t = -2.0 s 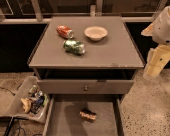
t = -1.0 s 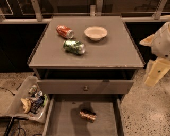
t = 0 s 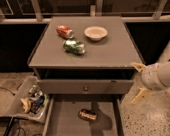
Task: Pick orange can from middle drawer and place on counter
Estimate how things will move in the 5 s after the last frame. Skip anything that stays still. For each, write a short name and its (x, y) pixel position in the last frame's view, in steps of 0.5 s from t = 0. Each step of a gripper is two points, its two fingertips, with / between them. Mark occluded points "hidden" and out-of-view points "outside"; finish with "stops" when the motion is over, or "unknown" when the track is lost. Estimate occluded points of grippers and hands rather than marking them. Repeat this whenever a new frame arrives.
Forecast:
robot gripper with yellow fingers: (131, 63)/(131, 103) (128, 65)/(129, 105) (121, 73)/(121, 111) (115, 82)/(113, 118) (111, 91)/(109, 125) (107, 97)/(106, 130) (104, 99)/(103, 131) (98, 103)/(96, 134) (95, 105)/(91, 134) (93, 105)/(87, 133) (92, 104)/(85, 130)

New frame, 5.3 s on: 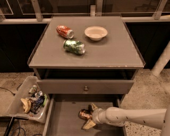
orange can: (88, 116) (88, 115) (88, 115) (89, 115) (92, 114) (96, 109) (98, 101) (99, 99) (101, 96) (111, 83) (118, 72)
robot gripper with yellow fingers: (92, 104)/(83, 129) (89, 107)/(83, 123) (88, 109)/(84, 121) (89, 109)/(85, 121) (91, 107)/(88, 120) (94, 101)/(92, 115) (97, 93)/(95, 108) (97, 92)/(95, 107) (99, 88)/(97, 104) (108, 74)/(106, 93) (115, 61)/(112, 82)

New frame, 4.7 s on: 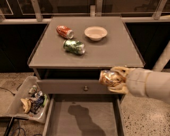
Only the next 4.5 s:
orange can: (114, 79) (120, 69) (121, 59) (120, 46) (115, 40) (111, 40) (110, 40) (113, 40) stops
robot gripper with yellow fingers: (111, 69)/(108, 89) (117, 57)/(114, 79) (118, 48)/(114, 69) (118, 36)/(113, 56) (115, 32)/(109, 50) (111, 32)/(106, 47) (110, 33)/(104, 46) (113, 33)/(107, 47) stops

